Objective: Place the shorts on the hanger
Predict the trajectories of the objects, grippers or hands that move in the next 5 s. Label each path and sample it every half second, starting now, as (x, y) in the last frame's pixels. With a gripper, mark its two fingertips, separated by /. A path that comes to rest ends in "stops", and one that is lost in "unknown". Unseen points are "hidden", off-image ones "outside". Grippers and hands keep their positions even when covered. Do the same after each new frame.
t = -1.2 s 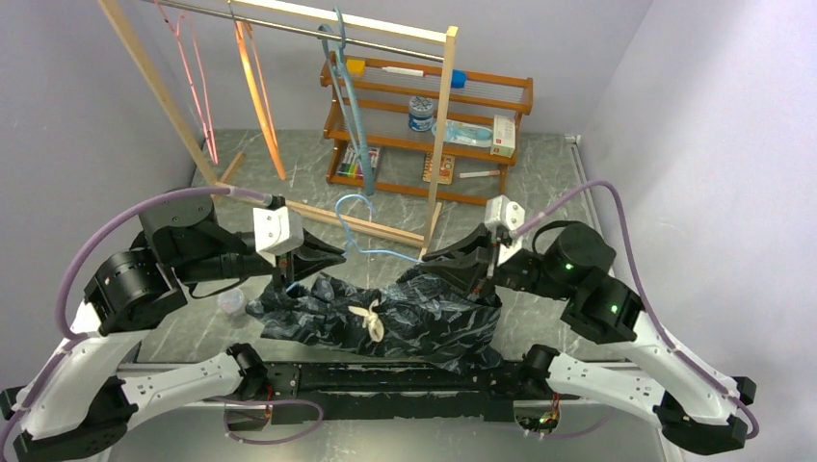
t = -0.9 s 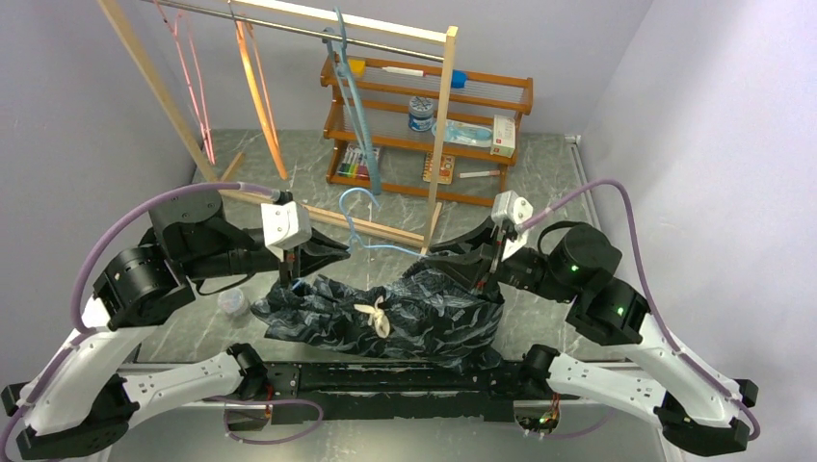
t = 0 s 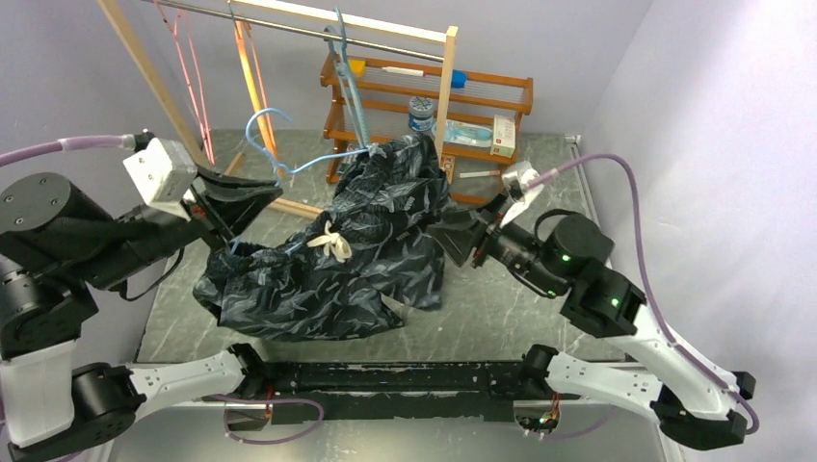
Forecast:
dark patterned shorts: (334, 255) (328, 272) (337, 253) (349, 234) (360, 221) (366, 217) (373, 213) stops
light blue wire hanger: (300, 191) (304, 204) (310, 174) (338, 142) (359, 119) (375, 107) (391, 98) stops
teal plastic hanger: (350, 102) (340, 100) (340, 91) (346, 83) (344, 84) (342, 85) (341, 87) (336, 89) (332, 90) (329, 93) (336, 97)
robot's left gripper: (283, 186)/(283, 186) (289, 202)/(289, 202) (300, 163)/(300, 164) (320, 125)/(320, 125) (354, 100)/(355, 100) (372, 79)/(372, 80) (388, 80)/(389, 80) (360, 86)/(400, 106) (298, 119)/(344, 142) (274, 197)/(311, 215) (273, 220)/(308, 235)
robot's right gripper: (427, 225)/(440, 213) (423, 209)/(436, 203) (430, 211)/(446, 205) (436, 213)/(451, 207) (442, 214)/(457, 208) (440, 215)/(455, 209) (438, 217)/(453, 211) (431, 224)/(457, 214) (429, 225)/(467, 219) (446, 218)/(486, 217) (451, 213)/(491, 212)

